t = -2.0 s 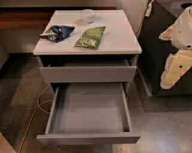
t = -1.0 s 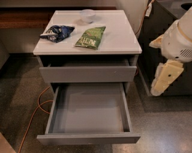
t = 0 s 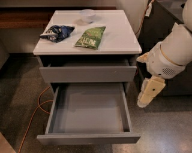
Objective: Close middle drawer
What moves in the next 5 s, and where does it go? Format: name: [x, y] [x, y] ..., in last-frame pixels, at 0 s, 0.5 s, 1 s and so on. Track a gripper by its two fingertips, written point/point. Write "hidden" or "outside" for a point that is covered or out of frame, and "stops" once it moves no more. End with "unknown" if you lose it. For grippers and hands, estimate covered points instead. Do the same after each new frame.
robot gripper: [137, 59]/[141, 105] [133, 64]/[137, 109] [125, 72]/[129, 115] [117, 82]/[121, 123] [111, 91]/[115, 129] [107, 97]/[111, 135] [103, 102]/[107, 139] [99, 106]/[103, 143] [99, 107]/[104, 143] [93, 111]/[100, 147] [91, 118]/[97, 146]

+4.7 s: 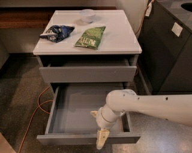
gray drawer: [89, 114] [89, 114] [89, 114] [89, 114] [89, 114] [89, 114] [89, 112] [89, 110] [89, 108] [89, 105] [89, 104]
robot gripper: [91, 113]/[99, 148] [91, 121]/[96, 145] [91, 130]/[93, 143] [90, 137]/[91, 142] [90, 140]/[91, 144] [91, 141]/[92, 145] [93, 138]/[94, 142] [95, 136]/[95, 139] [96, 133]/[96, 137] [98, 128]/[98, 132] [99, 125]/[99, 129]

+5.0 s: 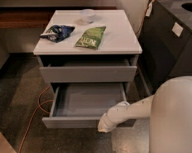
gray drawer: [89, 104] [89, 104] [89, 103] [89, 102] [89, 100] [89, 98] [89, 97] [89, 94] [89, 92] [89, 90] [89, 89]
robot gripper: [99, 125]/[99, 129] [99, 124]/[99, 128] [99, 122]/[99, 126] [99, 119]/[100, 123] [100, 116]/[100, 119] [100, 112]/[101, 116] [101, 108]/[101, 112] [102, 104]/[102, 108] [103, 101]/[103, 104] [103, 97]/[104, 101] [104, 96]/[104, 98]

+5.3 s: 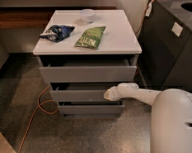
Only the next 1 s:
robot gripper: [105, 95]/[105, 97] [105, 96]/[106, 99] [106, 99]/[107, 102]

